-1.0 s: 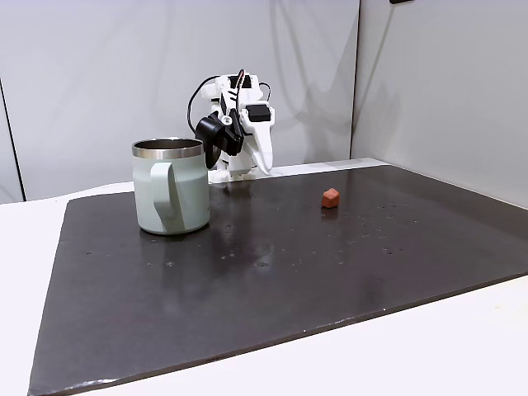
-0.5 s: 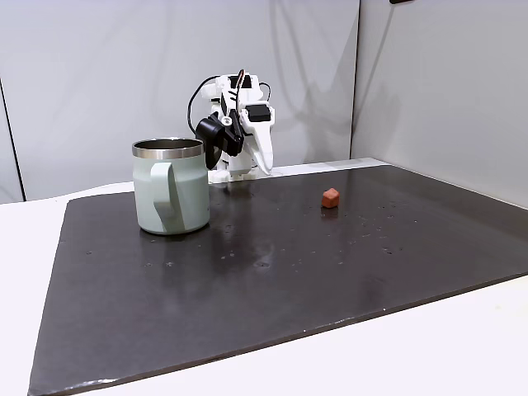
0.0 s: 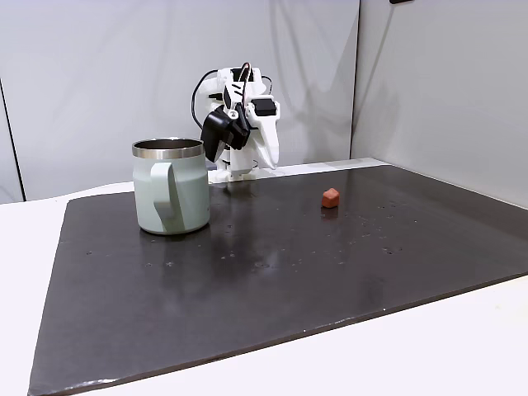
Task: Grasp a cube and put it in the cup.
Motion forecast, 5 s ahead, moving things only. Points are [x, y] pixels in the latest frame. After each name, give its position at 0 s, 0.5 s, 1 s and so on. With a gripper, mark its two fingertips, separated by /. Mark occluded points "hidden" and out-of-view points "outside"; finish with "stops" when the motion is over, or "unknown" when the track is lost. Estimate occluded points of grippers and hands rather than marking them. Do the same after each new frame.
red cube: [330, 198] [330, 198] [330, 198] [330, 198] [330, 198] [330, 198] [330, 198] [329, 198] [324, 196] [327, 179] [338, 141]
gripper: [273, 170]/[273, 170] [298, 138]/[298, 138] [317, 142]/[317, 142] [335, 159]/[335, 159] [334, 170]/[334, 170] [328, 178]/[345, 182] [325, 190]/[341, 197] [322, 199]/[337, 207] [322, 198]/[326, 201] [321, 193]/[325, 195] [336, 150]/[340, 150]

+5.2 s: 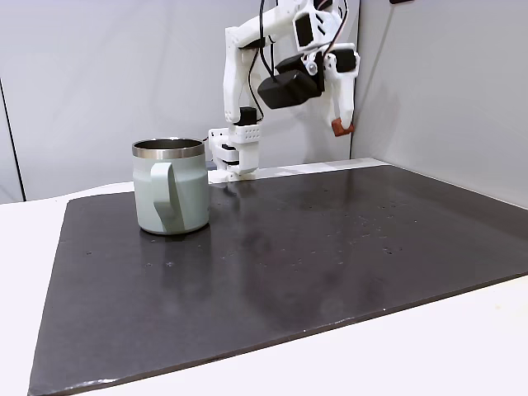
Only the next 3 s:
red cube: [342, 126] [302, 104] [262, 82] [184, 102] [165, 130] hidden hidden
gripper: [338, 133]/[342, 132] [324, 110]/[327, 108] [258, 92]/[259, 88] [174, 111]/[172, 108] [160, 134]/[158, 134] [160, 138]/[151, 138] [175, 137]/[167, 139]

